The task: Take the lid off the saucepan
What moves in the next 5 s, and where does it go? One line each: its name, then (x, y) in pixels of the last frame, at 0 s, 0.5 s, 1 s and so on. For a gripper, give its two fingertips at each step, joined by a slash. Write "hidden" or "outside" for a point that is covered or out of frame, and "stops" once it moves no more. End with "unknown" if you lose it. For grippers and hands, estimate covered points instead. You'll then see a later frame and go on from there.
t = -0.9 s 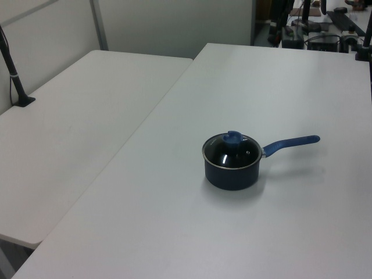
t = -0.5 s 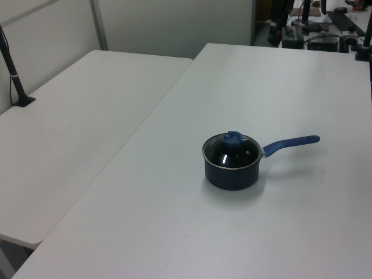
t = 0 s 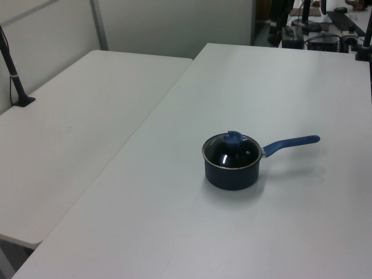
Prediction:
glass lid with blue knob: (232, 150) (232, 150) (232, 150) (232, 150) (232, 150) (232, 150) (232, 150) (230, 143) (245, 114) (269, 93) (272, 112)
gripper: (280, 27)/(270, 35) (281, 29)/(271, 36) (282, 33)/(274, 41) (278, 37)/(272, 46) (253, 83)/(237, 94) (237, 123)/(220, 136) (235, 135)/(217, 149) (230, 138)/(219, 147) (246, 101)/(239, 110) (270, 86)/(267, 94) (272, 106)/(270, 114)

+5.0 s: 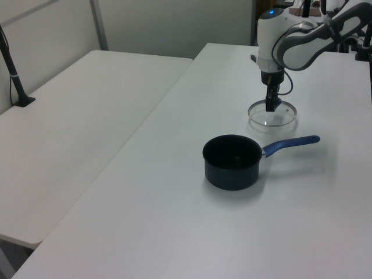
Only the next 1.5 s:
gripper: (272, 105)/(270, 114) (273, 99)/(266, 113) (271, 55)/(259, 68) (290, 26)/(278, 37)

